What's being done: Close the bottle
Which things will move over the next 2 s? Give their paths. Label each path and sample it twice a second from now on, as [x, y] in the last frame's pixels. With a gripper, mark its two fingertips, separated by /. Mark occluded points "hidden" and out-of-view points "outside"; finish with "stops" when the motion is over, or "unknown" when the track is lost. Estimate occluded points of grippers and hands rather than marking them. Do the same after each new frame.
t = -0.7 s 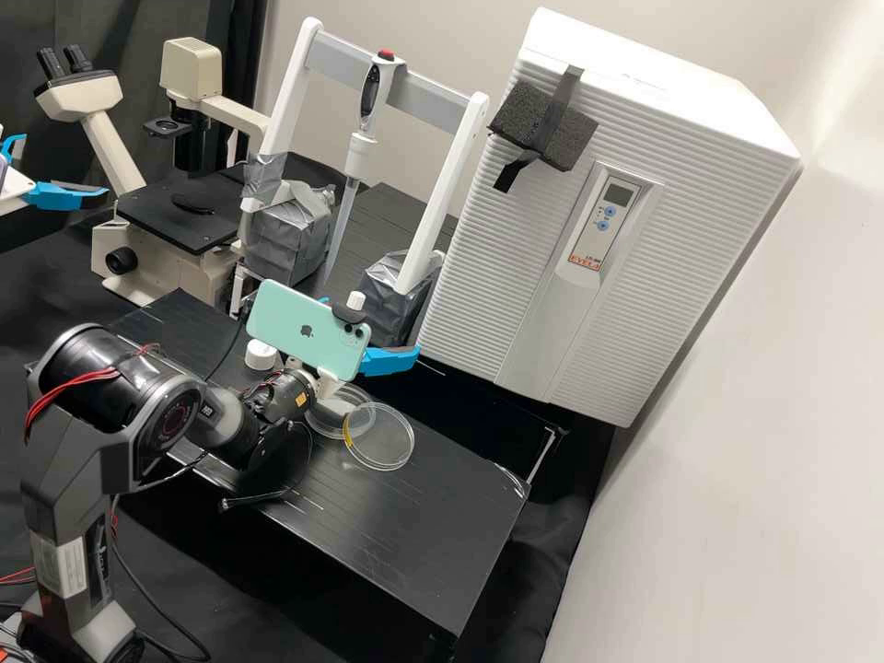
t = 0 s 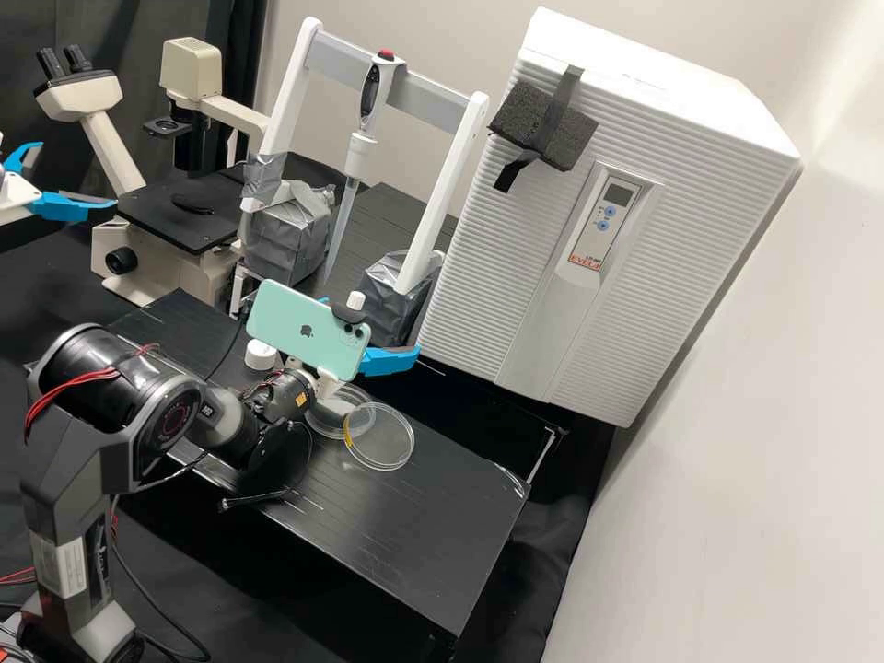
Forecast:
robot's left gripper: [119, 213]/[33, 155] [115, 263]/[66, 202] [127, 287]/[104, 225] [133, 301]/[114, 236] [135, 313]/[115, 245]

